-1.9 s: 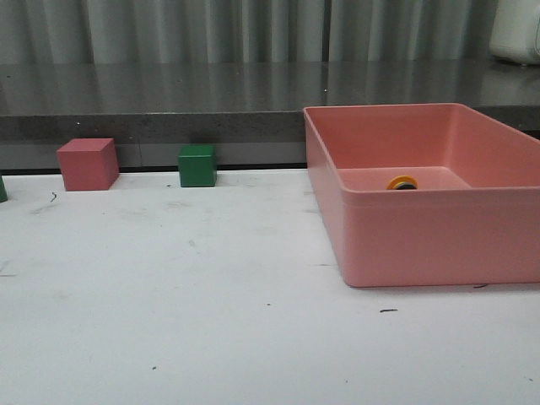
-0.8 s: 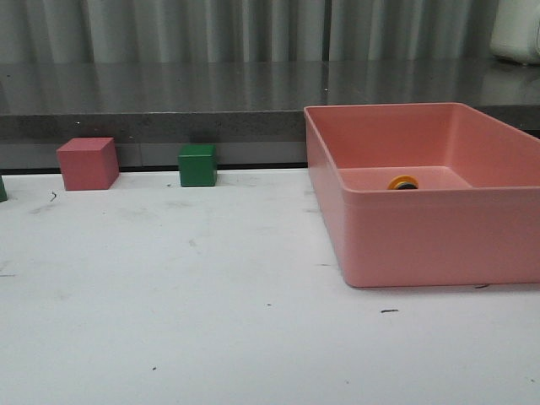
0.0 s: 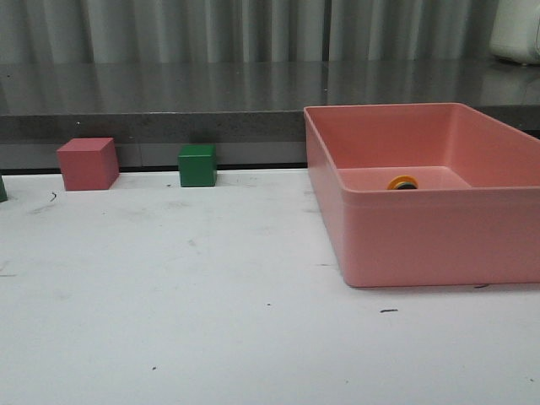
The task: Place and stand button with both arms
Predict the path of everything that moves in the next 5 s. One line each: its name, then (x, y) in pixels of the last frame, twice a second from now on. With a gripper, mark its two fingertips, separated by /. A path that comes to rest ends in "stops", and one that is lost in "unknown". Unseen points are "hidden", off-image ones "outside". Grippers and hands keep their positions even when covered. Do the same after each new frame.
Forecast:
yellow-capped push button: (411, 203) (411, 203) (411, 203) (411, 203) (411, 203) (411, 203) (387, 165) (362, 125) (322, 100) (199, 153) (157, 215)
robot's right gripper: outside outside outside (523, 37)/outside (429, 140)/(479, 138) (393, 190)/(439, 190) (401, 217)/(430, 217) (405, 170)/(432, 171) (289, 110)/(320, 111) (164, 165)/(200, 167) (132, 229)/(166, 230)

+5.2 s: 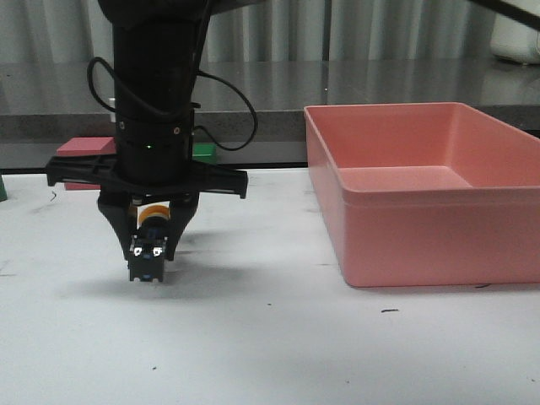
yellow-capped push button: (149, 245) (149, 256) stops
robot's left gripper: outside outside outside outside outside outside outside outside (22, 167)/(96, 160) (87, 210)/(160, 203) (107, 246)/(176, 240)
robot's right gripper: (134, 255)/(167, 257) (124, 262)/(171, 265) (150, 124)/(198, 120) outside outside outside outside stops

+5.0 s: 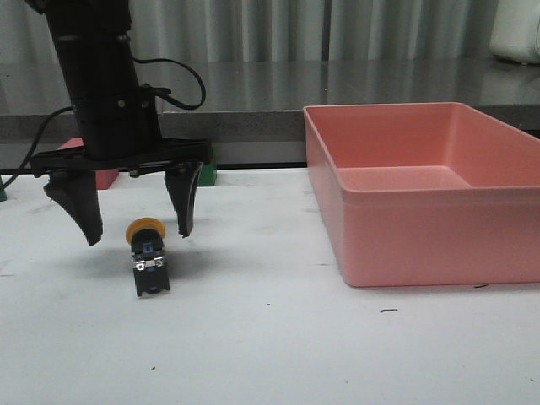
yellow-capped push button: (149, 256) (149, 256) (148, 255) (138, 231) (99, 142) (25, 89) (0, 102) (9, 137) (32, 167) (46, 193) (47, 221)
robot's left gripper: (107, 247)/(176, 241) (117, 255)/(184, 250) (129, 257)/(165, 254) (134, 240)/(163, 240) (101, 134)/(130, 137) (10, 56)/(40, 59) outside (0, 126)/(31, 131) (30, 152)/(59, 156) (45, 187)/(73, 191) (49, 213)/(77, 216)

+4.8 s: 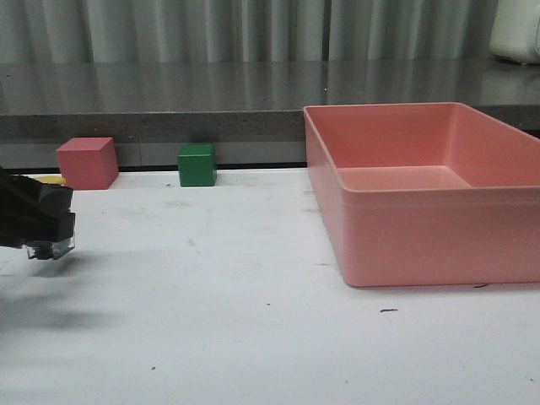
yellow-capped push button: (49, 218) (45, 227) (39, 238) (29, 248) stops
robot's left gripper: (49, 212)/(76, 215) (46, 218)/(74, 222) (39, 233)/(67, 237) (23, 245)/(61, 251) outside/(39, 233) outside outside outside stops

